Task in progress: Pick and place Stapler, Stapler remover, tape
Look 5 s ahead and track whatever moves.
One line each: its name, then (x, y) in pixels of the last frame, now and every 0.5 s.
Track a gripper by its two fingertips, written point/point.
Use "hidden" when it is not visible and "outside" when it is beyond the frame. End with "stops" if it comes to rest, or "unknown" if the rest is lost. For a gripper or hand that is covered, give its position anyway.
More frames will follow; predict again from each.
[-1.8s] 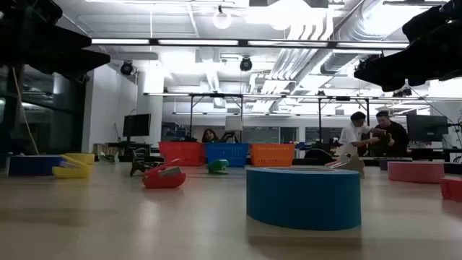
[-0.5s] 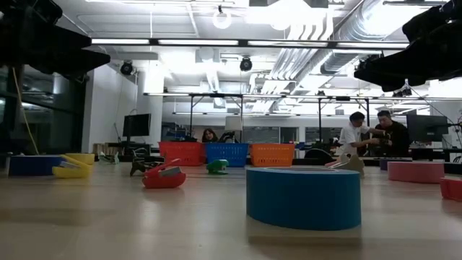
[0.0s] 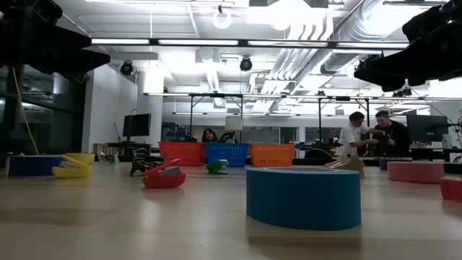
robot's right gripper: (365, 68)/(354, 75) (358, 69)/(352, 75) (358, 83)/(369, 90) (363, 92)/(377, 99) (367, 109)/(384, 114) (371, 127)/(391, 131) (379, 152)/(400, 151) (375, 166)/(394, 164) (380, 171)/(397, 168) (384, 170)/(393, 169) (385, 170)/(388, 170)

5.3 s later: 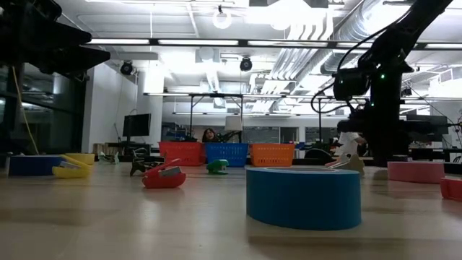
purple tape roll: (394, 162) (341, 135) (304, 120) (276, 122) (269, 129) (267, 138) (266, 146) (267, 150) hidden hidden hidden
robot's right gripper: (380, 166)/(384, 166) (327, 134)/(329, 135) (289, 113)/(290, 115) (263, 121)/(265, 122) (260, 137)/(261, 137) (260, 140)/(261, 140) (258, 148)/(259, 148) (257, 151)/(258, 151) (260, 158)/(261, 158) (263, 157)/(266, 157) (269, 138)/(272, 139)

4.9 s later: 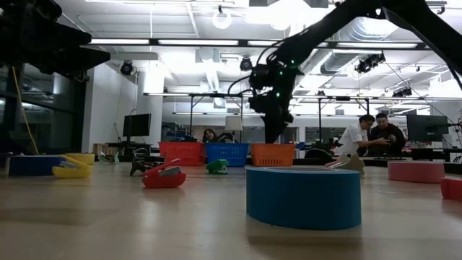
robot's right gripper: (267, 143)/(271, 143) (275, 126)/(279, 127) (291, 124)/(294, 126) (298, 120)/(301, 122) (295, 116)/(297, 119) (298, 106)/(300, 108) (330, 123)/(332, 124) (383, 134)/(393, 137) (399, 149)/(411, 152) (391, 152)/(403, 154) (405, 169)/(417, 169)

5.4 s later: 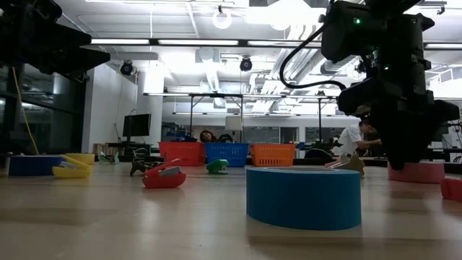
pink tape roll: (416, 172) (415, 172) (387, 161) (341, 142) (299, 128) (279, 128) (274, 138) (277, 149) (278, 152) hidden hidden
robot's right gripper: (402, 170)/(413, 170) (404, 169)/(410, 170) (398, 160)/(400, 160) (336, 129)/(337, 129) (291, 124)/(291, 124) (268, 118)/(268, 118) (267, 132)/(268, 132) (271, 143)/(272, 144) (274, 154)/(274, 155) (271, 155)/(275, 156) (267, 136)/(272, 138)

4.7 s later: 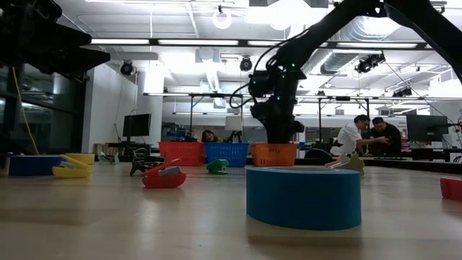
teal blue tape roll: (303, 197) (303, 197) (303, 197) (303, 197) (303, 197) (303, 197) (303, 197) (300, 192) (287, 168) (274, 143) (263, 124)
robot's right gripper: (271, 151)/(276, 153) (270, 127)/(275, 130) (272, 117)/(276, 119) (271, 98)/(273, 102) (278, 36)/(270, 52) (276, 72)/(265, 86) (289, 135)/(278, 136) (307, 176)/(293, 171) (305, 181)/(299, 179) (277, 149)/(277, 149) (267, 122)/(268, 122)

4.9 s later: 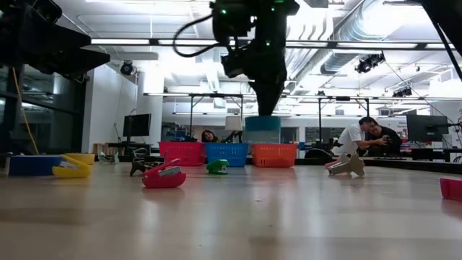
teal blue tape roll: (263, 123) (266, 127) (270, 135) (271, 143) hidden hidden hidden hidden hidden hidden hidden
robot's right gripper: (267, 123)/(267, 123) (271, 127)/(272, 127) (272, 134)/(273, 134) (273, 146)/(274, 146) (272, 146)/(274, 146) (273, 146)/(275, 146) (272, 145)/(274, 146) (271, 145)/(275, 146) (273, 132)/(277, 132) (305, 136)/(308, 136) (316, 137)/(320, 136)

